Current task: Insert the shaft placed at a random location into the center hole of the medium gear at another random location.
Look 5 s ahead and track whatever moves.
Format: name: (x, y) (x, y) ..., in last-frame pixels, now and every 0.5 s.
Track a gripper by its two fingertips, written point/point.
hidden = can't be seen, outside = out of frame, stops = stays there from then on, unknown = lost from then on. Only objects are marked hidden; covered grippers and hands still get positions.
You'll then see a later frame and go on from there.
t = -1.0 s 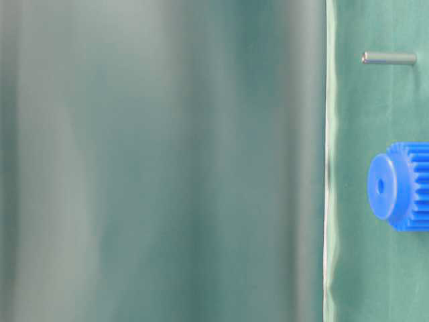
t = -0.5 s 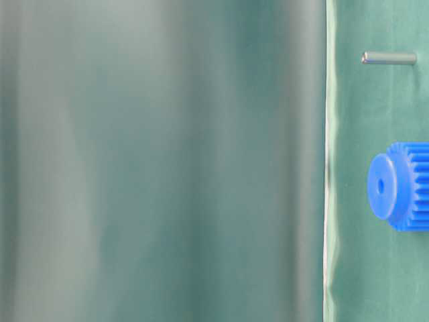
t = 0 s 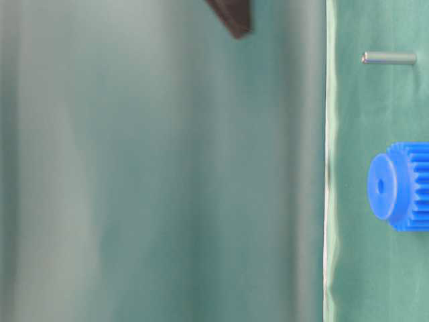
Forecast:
silver metal shaft: (389, 58) (389, 58) (389, 58) (389, 58) (367, 58) (330, 58) (318, 75) (322, 147) (323, 184) (331, 189) (350, 189)
black robot gripper: (241, 35)/(237, 32) (348, 59)/(329, 54) (367, 63)/(349, 59) (373, 64)/(362, 61) (348, 63)/(343, 61) (310, 63)/(305, 60) (299, 80)/(295, 77) (301, 152)/(297, 149) (302, 189)/(298, 186) (310, 194)/(306, 191) (328, 197)/(324, 193)

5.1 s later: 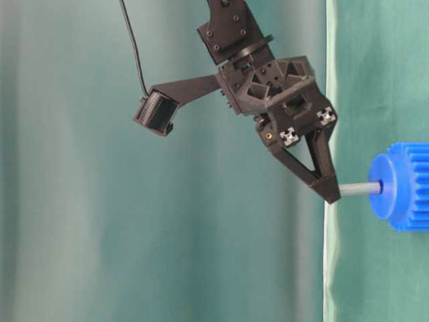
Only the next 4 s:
silver metal shaft: (354, 189) (343, 190) (332, 190) (365, 188) (389, 186) (395, 186) stops
black robot gripper: (332, 198)/(328, 194) (321, 197)/(317, 194) (310, 197)/(306, 193) (344, 194)/(340, 191) (370, 192)/(365, 188) (364, 192)/(358, 188) (337, 196)/(327, 187) (311, 189)/(298, 178) (291, 144)/(281, 136)

